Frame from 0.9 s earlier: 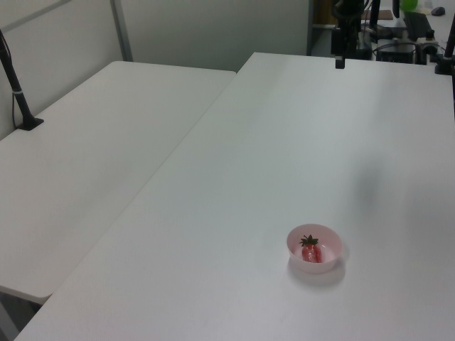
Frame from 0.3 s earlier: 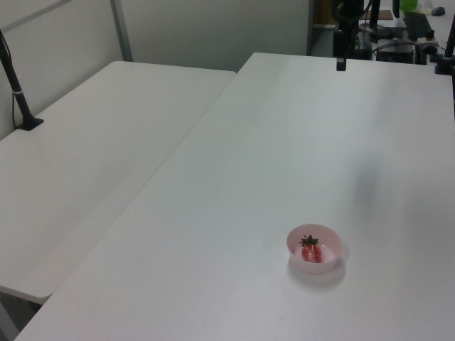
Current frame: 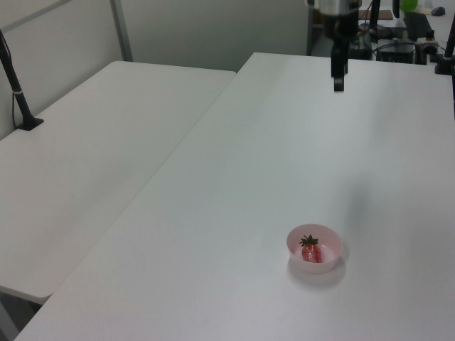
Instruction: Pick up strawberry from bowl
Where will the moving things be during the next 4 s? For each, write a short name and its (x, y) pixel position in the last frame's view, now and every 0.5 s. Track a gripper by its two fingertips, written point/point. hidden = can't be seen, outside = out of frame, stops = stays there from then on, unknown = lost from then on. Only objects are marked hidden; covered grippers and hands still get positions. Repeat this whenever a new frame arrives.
red strawberry: (311, 251) (311, 251) (311, 251) (308, 249) (297, 232) (285, 195) (280, 157) (286, 162) (287, 168)
gripper: (343, 75)/(339, 91) (319, 170)/(317, 193) (312, 224)/(310, 248) (312, 245)/(311, 267) (309, 249)/(308, 262) (282, 191)/(279, 200) (287, 148)/(284, 155) (289, 156)/(284, 168) (310, 95)/(301, 112)

